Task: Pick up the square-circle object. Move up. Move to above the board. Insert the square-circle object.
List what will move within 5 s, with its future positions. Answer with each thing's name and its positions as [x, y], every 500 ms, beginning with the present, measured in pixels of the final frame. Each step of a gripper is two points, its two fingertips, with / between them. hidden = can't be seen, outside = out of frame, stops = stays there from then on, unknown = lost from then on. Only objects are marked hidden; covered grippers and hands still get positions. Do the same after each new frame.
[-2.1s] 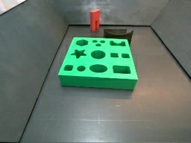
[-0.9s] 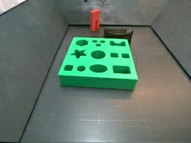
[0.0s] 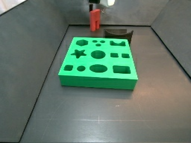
red square-circle peg: [95, 20] [95, 20] [95, 20] [94, 20] [94, 20] [94, 15] [98, 6] hidden hidden hidden hidden
gripper: [102, 18]/[92, 12] [101, 20]/[91, 15] [100, 21]/[89, 16] [97, 20]/[92, 18] [97, 20]/[92, 18] [97, 15]/[92, 14] [100, 5]/[95, 3] outside outside outside outside

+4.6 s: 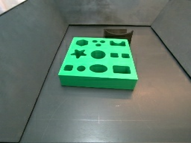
red square-circle peg: hidden hidden hidden hidden hidden hidden [90, 0] [84, 8] [74, 21] [70, 33] [70, 43]
gripper: outside outside outside outside outside outside outside [89, 4]/outside [69, 25]/[69, 19] [68, 38]/[72, 31] [66, 46]/[70, 39]

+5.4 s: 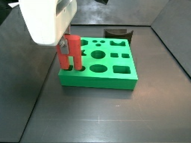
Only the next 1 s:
red square-circle peg: [70, 51] [73, 54] [71, 60]
gripper: [67, 54]/[69, 47] [71, 56]/[73, 49] [69, 63]/[72, 55]

